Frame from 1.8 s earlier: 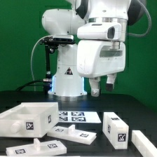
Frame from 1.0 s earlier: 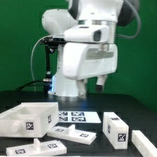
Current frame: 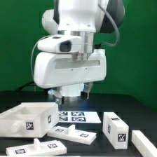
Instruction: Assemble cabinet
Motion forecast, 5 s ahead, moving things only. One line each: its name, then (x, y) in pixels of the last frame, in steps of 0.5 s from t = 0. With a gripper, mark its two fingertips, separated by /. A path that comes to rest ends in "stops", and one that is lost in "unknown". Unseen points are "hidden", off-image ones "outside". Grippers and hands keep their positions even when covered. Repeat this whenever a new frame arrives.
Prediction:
white cabinet body: (28, 120) (28, 120) (28, 120) (28, 120) (28, 120) (28, 120) (27, 119) (28, 121) (29, 123) stops
white cabinet door with handle: (72, 134) (72, 134) (72, 134) (72, 134) (72, 134) (72, 134) (72, 135) (76, 130) (80, 125) (81, 110) (76, 106)
gripper: (63, 103)/(82, 99) (58, 103)/(84, 102) (61, 105)/(87, 106) (64, 117)/(89, 119) (68, 122)/(92, 125) (67, 126)/(91, 128) (68, 129)/(88, 130) (77, 130)/(80, 130) (79, 126)/(82, 127) (79, 103)/(81, 103) (79, 101)/(81, 101)

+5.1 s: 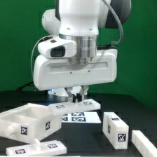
white cabinet door with handle: (75, 107) (47, 105) (35, 105) (20, 109) (6, 112) (3, 117) (1, 121) (0, 122) stops
gripper: (75, 101)/(77, 101) (47, 99)/(49, 98) (33, 99)/(35, 98) (17, 101)/(20, 101) (5, 105)/(7, 105) outside outside outside outside outside outside

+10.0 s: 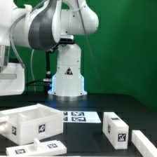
white cabinet body: (30, 124) (31, 124) (33, 124) (36, 124) (36, 124) (37, 124) (39, 123) stops
white cabinet door with handle: (0, 120) (0, 121) (0, 121) (0, 121) (0, 119) (0, 118) (0, 119) (0, 117) (0, 115) (0, 114) (0, 116)

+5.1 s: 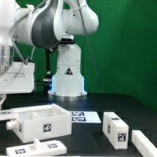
white cabinet body: (39, 123) (40, 123) (40, 123) (39, 124) (40, 124) (42, 124) (46, 125) (47, 125) (48, 126) (48, 126) (50, 127)
white cabinet door with handle: (0, 116) (0, 117) (0, 117) (0, 116) (0, 116) (0, 116) (0, 115) (2, 115) (4, 116) (8, 116) (12, 116)
gripper: outside outside outside outside outside outside outside/(1, 109) (1, 110)/(3, 110) (1, 109)/(4, 109) (6, 108)/(8, 108) (11, 110)/(14, 110)

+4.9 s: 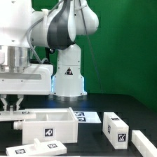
white cabinet body: (49, 127) (53, 128) (53, 128) (55, 128) (58, 129) (59, 130) (60, 130) (61, 130) (62, 130) (65, 130) (68, 130)
white cabinet door with handle: (11, 116) (17, 116) (17, 116) (22, 116) (28, 116) (30, 116) (41, 117) (48, 117) (54, 118) (61, 118) (64, 118)
white cabinet door with handle: (37, 150) (37, 150) (37, 150) (37, 151) (36, 151) (36, 151) (36, 151) (36, 152) (36, 152) (36, 153) (36, 154)
gripper: (9, 110)/(12, 110) (16, 110)/(19, 110) (16, 110)/(18, 110) (20, 110)/(23, 110) (26, 111)/(29, 111) (28, 111)/(31, 111) (41, 111)/(43, 111) (44, 112)/(46, 112) (52, 112)/(54, 112) (61, 113)/(64, 113) (63, 113)/(66, 113)

